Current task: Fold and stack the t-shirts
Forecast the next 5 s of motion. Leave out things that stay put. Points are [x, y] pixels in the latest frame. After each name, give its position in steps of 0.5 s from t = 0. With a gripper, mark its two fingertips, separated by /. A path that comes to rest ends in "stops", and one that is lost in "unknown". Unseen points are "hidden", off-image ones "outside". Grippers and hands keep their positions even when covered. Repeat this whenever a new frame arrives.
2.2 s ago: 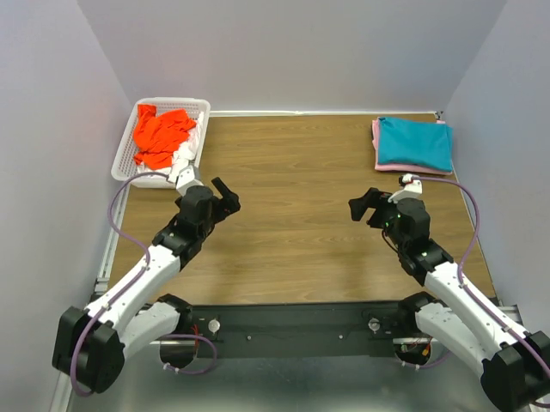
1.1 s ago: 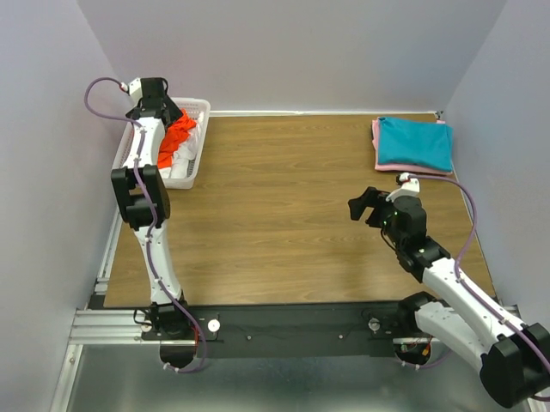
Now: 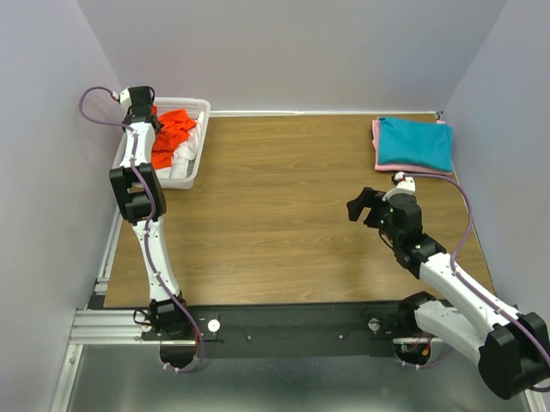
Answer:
orange t-shirt: [161, 136] [155, 127] [166, 102] [218, 88] [291, 144] [323, 203] [314, 215] stops
robot's left gripper: [149, 134]/[149, 134] [137, 111]/[137, 111] [132, 52]/[132, 52] [205, 16]/[205, 16] [306, 29]/[306, 29] [237, 146]/[260, 140] [247, 161]/[272, 157] [302, 179]/[326, 185] [298, 202]/[315, 206] [303, 201]/[311, 203] [302, 193]/[302, 193]
robot's right gripper: [349, 203]/[374, 207] [349, 200]/[374, 204] [348, 199]/[373, 202] [353, 194]/[377, 196] [363, 190]/[389, 195] [366, 196]/[391, 204] [364, 206]/[389, 220] [386, 214]/[407, 233] stops

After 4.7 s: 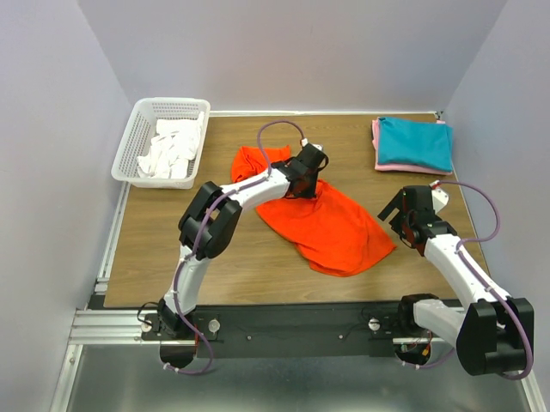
orange t-shirt: [314, 215] [314, 215] [313, 217] [313, 217] [313, 217] [311, 216] [311, 209] [309, 151] [309, 154] [306, 182] [295, 221]
robot's left gripper: [308, 195]/[308, 195] [281, 192]/[281, 192] [254, 190]/[254, 190] [255, 187]/[255, 187] [254, 186]/[254, 186] [252, 186]/[252, 186] [250, 171]/[250, 171] [217, 98]/[217, 98] [158, 86]/[158, 86] [172, 68]/[172, 68] [238, 140]/[262, 144]
robot's right gripper: [385, 215]/[408, 233] [383, 219]/[405, 237] [373, 227]/[395, 244] [378, 228]/[395, 245] [382, 236]/[392, 246] [387, 237]/[388, 238] [394, 203]/[394, 203] [432, 135]/[432, 135] [489, 107]/[489, 107] [474, 102]/[474, 102] [369, 158]/[383, 164]

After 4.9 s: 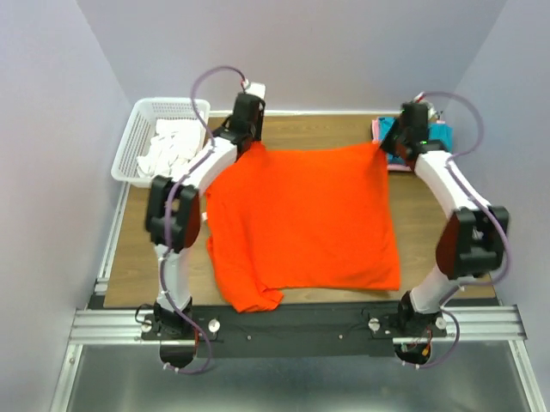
orange t-shirt: [298, 220] [284, 224] [279, 224] [281, 222] [287, 215] [290, 207] stops
robot's left gripper: [244, 127]/[254, 128] [231, 132]/[258, 134] [222, 179]/[248, 176] [230, 179]/[254, 176] [237, 171]/[261, 169] [241, 159]/[264, 157] [240, 141]/[264, 138] [243, 192]/[271, 190] [251, 276]/[279, 275] [244, 298]/[265, 297] [253, 299]/[253, 299]
robot's right gripper: [383, 145]/[384, 146] [362, 145]/[386, 155] [333, 180]/[357, 186] [330, 180]/[354, 185] [339, 170]/[363, 175] [340, 160]/[364, 164] [338, 154]/[361, 158] [341, 158]/[367, 164] [343, 172]/[368, 180] [344, 173]/[369, 181] [348, 182]/[373, 191]

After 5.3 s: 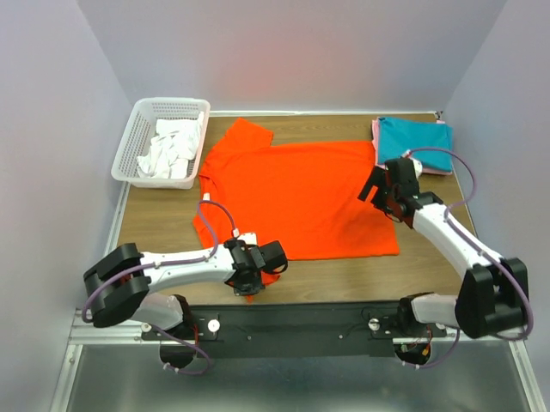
orange t-shirt: [290, 203] [290, 202] [290, 201] [290, 201] [290, 198] [290, 192] [291, 187] stops
robot's left gripper: [250, 293]/[250, 293] [255, 281]/[255, 281] [253, 276]/[253, 276] [253, 271]/[253, 271] [248, 250]/[248, 250] [242, 223]/[242, 223] [246, 201]/[246, 201] [241, 188]/[241, 188] [247, 183]/[247, 183] [254, 176]/[254, 176] [231, 160]/[257, 165]
robot's right gripper: [362, 195]/[387, 208] [374, 236]/[394, 254] [380, 247]/[390, 257] [385, 250]/[386, 251] [385, 242]/[385, 242] [383, 222]/[383, 222] [380, 210]/[380, 210] [383, 209]/[383, 209] [382, 207]/[382, 207] [382, 207]/[382, 207] [377, 200]/[392, 211]

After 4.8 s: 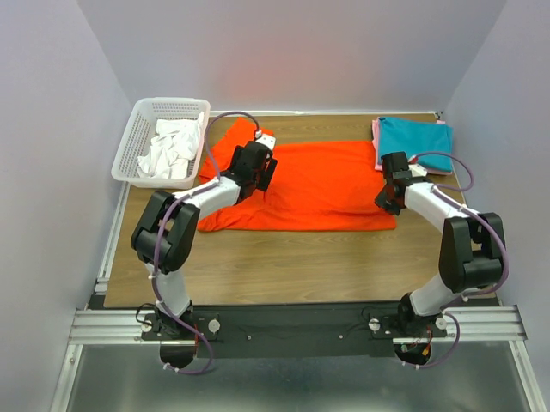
orange t-shirt: [291, 183] [291, 183] [291, 183] [295, 203] [297, 222] stops
robot's left gripper: [237, 169]/[260, 178] [228, 164]/[255, 165] [236, 199]/[261, 196] [235, 222]/[259, 216] [232, 257]/[258, 248] [226, 203]/[252, 193] [225, 143]/[249, 134] [231, 156]/[250, 150] [235, 159]/[243, 157] [236, 160]/[236, 160] [233, 157]/[233, 157]
robot's right gripper: [382, 206]/[386, 209] [367, 190]/[390, 204] [341, 204]/[364, 214] [347, 219]/[369, 231] [356, 240]/[379, 254] [361, 201]/[385, 215] [357, 169]/[381, 182] [355, 173]/[380, 185] [355, 175]/[379, 187] [357, 159]/[380, 171] [353, 152]/[372, 160]

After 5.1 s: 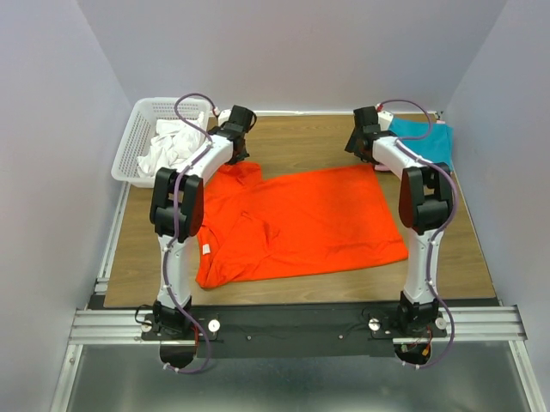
orange t-shirt: [297, 225] [297, 226] [297, 226] [298, 226] [299, 227] [301, 230] [302, 236] [301, 238] stops
robot's left gripper: [233, 161]/[233, 161] [235, 167]/[235, 167] [234, 170]/[234, 170] [235, 170]/[235, 170] [234, 175]/[234, 175] [233, 189]/[233, 189] [228, 206]/[228, 206] [221, 213]/[221, 213] [223, 234]/[223, 234] [225, 247]/[228, 246] [220, 248]/[244, 235]
robot's right gripper: [353, 151]/[371, 159] [353, 155]/[368, 162] [354, 162]/[368, 167] [363, 166]/[364, 166] [362, 166]/[362, 166] [368, 169]/[368, 169] [376, 178]/[376, 178] [380, 180]/[380, 180] [381, 193]/[381, 193] [379, 219]/[390, 224] [367, 204]/[395, 215]

